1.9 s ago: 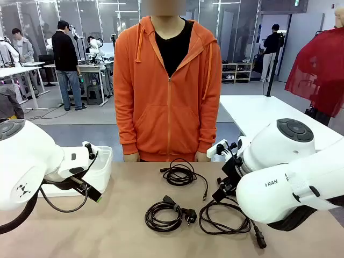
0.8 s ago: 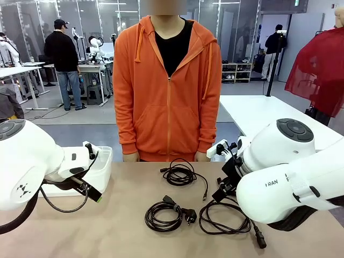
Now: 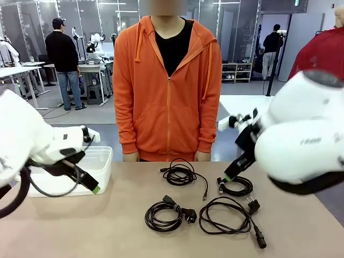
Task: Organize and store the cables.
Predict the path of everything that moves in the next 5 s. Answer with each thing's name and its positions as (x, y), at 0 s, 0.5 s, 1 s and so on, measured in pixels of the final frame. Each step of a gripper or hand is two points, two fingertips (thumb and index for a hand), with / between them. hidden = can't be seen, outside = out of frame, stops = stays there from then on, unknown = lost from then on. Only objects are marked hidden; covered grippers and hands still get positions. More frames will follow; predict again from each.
black power cable: (231, 219) (231, 219) (231, 219) (231, 219) (231, 219) (231, 219) (231, 219) (231, 219) (236, 216) (237, 146) (209, 121)
hand on the left: (138, 164)/(134, 168) (138, 164)/(134, 168) (138, 164)/(134, 168) (138, 164)/(134, 168) (140, 163)/(137, 168) (146, 162)/(142, 167) (153, 161)/(148, 164) (157, 156)/(153, 159) (156, 150)/(151, 154) (151, 157)/(147, 160) (161, 159)/(156, 163)
hand on the right: (196, 163)/(200, 168) (196, 163)/(200, 168) (196, 163)/(200, 168) (197, 163)/(200, 168) (198, 161)/(202, 166) (205, 160)/(209, 164) (230, 160)/(236, 165) (241, 190)/(258, 198) (247, 210)/(260, 212) (240, 139)/(241, 144) (210, 111)/(214, 114)
robot's left gripper: (96, 190)/(78, 178) (65, 151)/(46, 140) (20, 134)/(0, 123) outside outside outside outside outside outside (16, 137)/outside (82, 162)/(46, 161)
robot's right gripper: (248, 163)/(229, 177) (274, 124)/(255, 134) (320, 113)/(301, 122) outside/(341, 126) outside stops

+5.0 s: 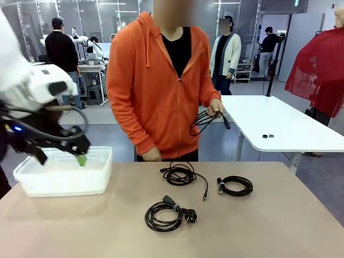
black power cable: (209, 121) (210, 113) (227, 101) (245, 97) (250, 95) (249, 96) (245, 98) (246, 97) (244, 98) (246, 97) (249, 95)
hand on the left: (161, 159)/(156, 163) (206, 119)/(204, 124) (239, 96)/(241, 102) (254, 91)/(257, 100) (260, 91)/(260, 99) (261, 93)/(259, 100) (256, 99)/(255, 106) (258, 96)/(256, 103) (254, 97)/(253, 104) (253, 97)/(251, 103) (251, 91)/(251, 100)
hand on the right: (210, 111)/(214, 114) (217, 101)/(221, 106) (234, 92)/(241, 96) (246, 89)/(255, 91) (247, 88)/(256, 89) (247, 89)/(257, 91) (242, 92)/(253, 96) (245, 91)/(256, 94) (243, 91)/(253, 94) (244, 91)/(254, 94) (246, 89)/(255, 92)
robot's left gripper: (82, 162)/(46, 161) (122, 177)/(89, 177) (124, 177)/(92, 177) (141, 184)/(110, 184) (175, 190)/(145, 191) (186, 184)/(157, 183) (173, 189)/(151, 176) (171, 185)/(156, 167) (172, 185)/(160, 166) (176, 196)/(171, 177) (173, 199)/(173, 180)

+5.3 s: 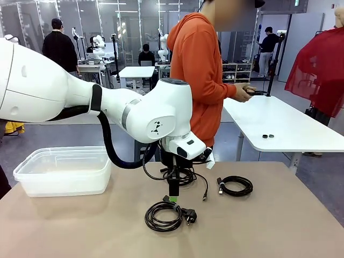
black power cable: (251, 92) (251, 89) (242, 90) (245, 92) (243, 96) (241, 99) (242, 101) (241, 98) (237, 100) (237, 102) (235, 104)
hand on the left: (250, 84)/(252, 96) (254, 84)/(261, 95) (250, 90)/(259, 98) (262, 89)/(264, 103) (259, 94)/(263, 105) (253, 98)/(261, 105) (256, 98)/(262, 103) (257, 93)/(262, 86) (254, 95)/(256, 89) (254, 96)/(258, 94) (249, 95)/(252, 91)
hand on the right: (246, 86)/(256, 89) (245, 82)/(254, 85) (253, 83)/(251, 91) (249, 86)/(251, 92) (246, 90)/(250, 94) (244, 93)/(249, 95) (243, 91)/(248, 96) (244, 87)/(248, 92) (243, 87)/(246, 93) (242, 89)/(246, 95) (242, 92)/(243, 102)
robot's left gripper: (173, 199)/(173, 179) (175, 199)/(173, 179) (192, 192)/(173, 179) (190, 189)/(165, 184) (193, 190)/(168, 186) (198, 189)/(175, 197) (194, 196)/(171, 204) (188, 200)/(166, 208) (189, 201)/(167, 209) (182, 206)/(175, 209) (183, 205)/(176, 208)

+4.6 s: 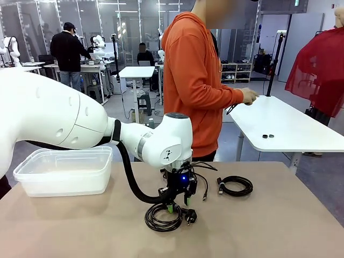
black power cable with grey tie: (169, 215) (170, 213) (171, 210) (169, 198) (146, 182) (117, 164) (89, 146) (46, 148) (37, 150) (33, 144) (30, 138)
black power cable: (238, 102) (234, 105) (234, 106) (235, 102) (236, 100) (238, 100) (239, 99) (234, 101) (231, 100) stops
hand on the left: (255, 96)/(259, 96) (248, 95)/(250, 89) (246, 93)/(249, 98) (243, 94)/(248, 99) (243, 96)/(248, 101) (243, 99)/(248, 103) (243, 101)/(248, 105) (239, 103)/(244, 108) (241, 99)/(245, 104) (243, 96)/(247, 100) (252, 107)/(257, 109)
hand on the right: (242, 89)/(246, 95) (241, 93)/(242, 104) (242, 98)/(240, 108) (242, 95)/(247, 100) (240, 94)/(246, 98) (238, 94)/(243, 98) (236, 94)/(241, 98) (233, 95)/(238, 99) (232, 92)/(238, 96) (234, 90)/(239, 95) (236, 92)/(241, 97)
robot's left gripper: (180, 207)/(178, 208) (182, 206)/(177, 208) (183, 202)/(179, 203) (185, 186)/(180, 187) (184, 187)/(179, 187) (181, 185)/(176, 186) (125, 147)/(119, 146) (60, 140)/(54, 139) (58, 144)/(53, 143) (52, 139)/(47, 138) (37, 133)/(34, 131)

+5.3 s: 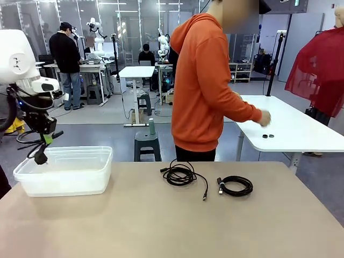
black power cable with grey tie: (38, 145) (44, 154) (48, 161) (52, 169) (56, 172) stops
black power cable: (230, 102) (235, 106) (240, 105) (245, 103) (245, 103) (246, 102) (247, 102) (247, 103) (244, 101) (243, 98) (241, 97)
small dark cable tie: (265, 136) hidden hidden hidden hidden (254, 93) hidden hidden hidden hidden hidden
hand on the left: (264, 125)/(269, 124) (260, 125)/(263, 124) (253, 99)/(256, 98) (251, 95)/(254, 95) (252, 94)/(254, 93) (253, 93)/(256, 93) (253, 92)/(257, 94) (254, 91)/(257, 94) (256, 92)/(259, 92) (258, 93)/(262, 96) (255, 90)/(259, 92)
hand on the right: (236, 96)/(242, 101) (239, 98)/(245, 103) (243, 96)/(248, 100) (245, 95)/(250, 98) (246, 94)/(251, 98) (247, 94)/(252, 98) (248, 94)/(253, 99) (248, 94)/(255, 100) (246, 92)/(254, 98) (244, 88)/(253, 93) (246, 87)/(254, 93)
robot's left gripper: (48, 140)/(44, 140) (55, 152)/(51, 151) (60, 156)/(57, 156) (63, 168)/(57, 167) (68, 163)/(52, 163) (70, 161)/(51, 160) (70, 162)/(51, 161) (70, 162)/(51, 161) (70, 162)/(51, 161) (71, 160)/(53, 158) (63, 149)/(49, 143)

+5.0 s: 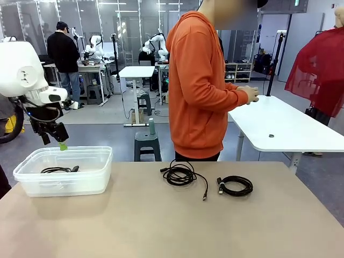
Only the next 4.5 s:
hand on the left: (255, 90)/(259, 92) (251, 87)/(255, 89) (250, 85)/(254, 87) (250, 83)/(254, 86) (250, 82)/(253, 85) (252, 82)/(255, 83) (252, 83)/(255, 85) (249, 83)/(253, 86) (251, 92)/(252, 98) (246, 100)/(247, 108)
hand on the right: (246, 87)/(254, 93) (243, 85)/(251, 89) (242, 83)/(250, 87) (242, 82)/(250, 85) (242, 80)/(249, 83) (243, 80)/(250, 83) (244, 80)/(251, 83) (248, 81)/(255, 82) (247, 91)/(252, 94) (245, 99)/(249, 105)
robot's left gripper: (63, 149)/(49, 143) (66, 135)/(49, 128) (53, 119)/(37, 110) (46, 136)/(33, 122) (38, 135)/(26, 122) (39, 135)/(27, 122) (35, 132)/(24, 119) outside outside outside

